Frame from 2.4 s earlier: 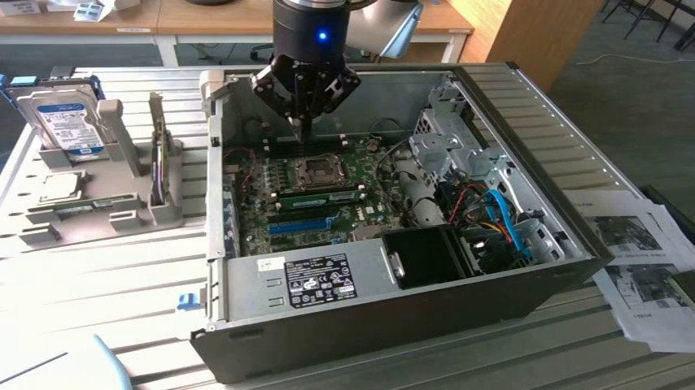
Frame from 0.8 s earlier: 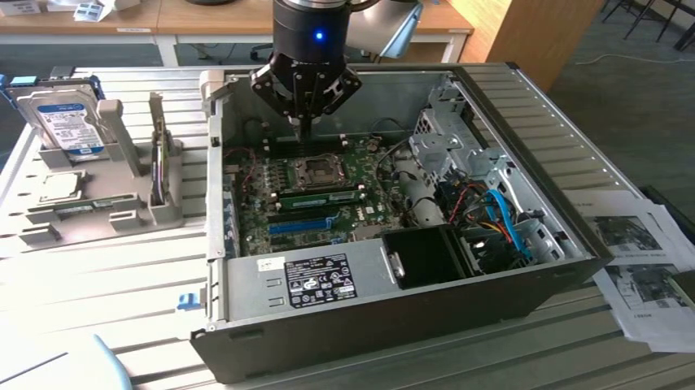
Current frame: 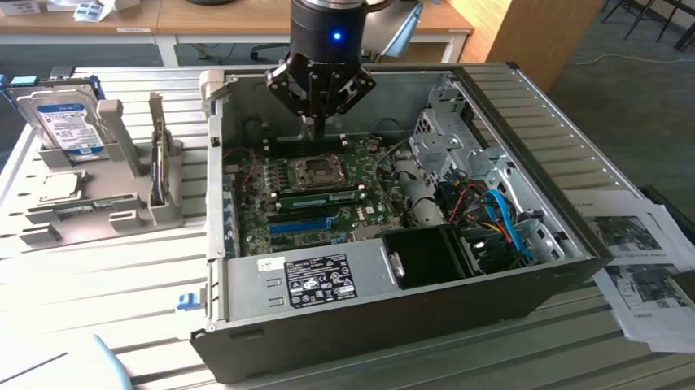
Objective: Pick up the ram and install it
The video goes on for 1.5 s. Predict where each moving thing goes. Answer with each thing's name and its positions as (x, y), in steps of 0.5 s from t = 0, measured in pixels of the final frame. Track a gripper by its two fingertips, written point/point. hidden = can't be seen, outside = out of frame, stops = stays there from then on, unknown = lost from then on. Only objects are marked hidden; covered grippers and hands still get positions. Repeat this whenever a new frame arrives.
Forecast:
robot gripper: (313, 141)/(318, 141) (325, 141)/(330, 141) (334, 141)/(339, 141) (338, 141)/(343, 141)

